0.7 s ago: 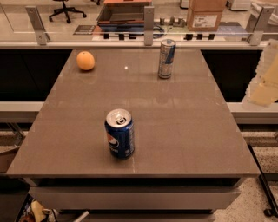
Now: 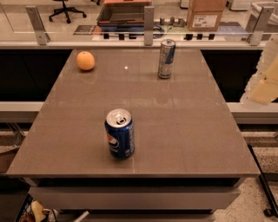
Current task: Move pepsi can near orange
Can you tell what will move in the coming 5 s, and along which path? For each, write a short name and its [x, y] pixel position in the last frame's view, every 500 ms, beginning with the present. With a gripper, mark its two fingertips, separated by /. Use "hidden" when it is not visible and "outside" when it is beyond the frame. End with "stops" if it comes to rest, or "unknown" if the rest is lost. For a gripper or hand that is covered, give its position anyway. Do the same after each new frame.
white gripper with yellow fingers: [242, 103]/[276, 12] [214, 109]/[238, 19] [186, 115]/[197, 26] [158, 124]/[174, 44] [147, 127]/[166, 49] [144, 128]/[164, 54] [139, 138]/[159, 71] [133, 146]/[153, 81] [123, 153]/[144, 87] [113, 153]/[132, 95] [106, 140]/[118, 108]

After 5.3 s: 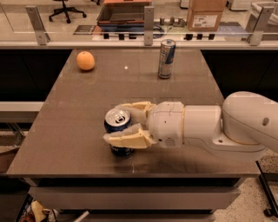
blue pepsi can: [119, 133] [118, 131] [115, 127] [104, 102] [98, 77] [97, 62] [104, 59] [106, 58] [99, 58] stops
white gripper with yellow fingers: [105, 137]/[116, 108] [103, 135]/[114, 107] [99, 131]/[111, 103] [87, 103]/[99, 78] [80, 75]/[94, 55] [80, 57]/[95, 42] [88, 54]/[103, 42] [91, 52]/[106, 43] [85, 53]/[99, 44] stops

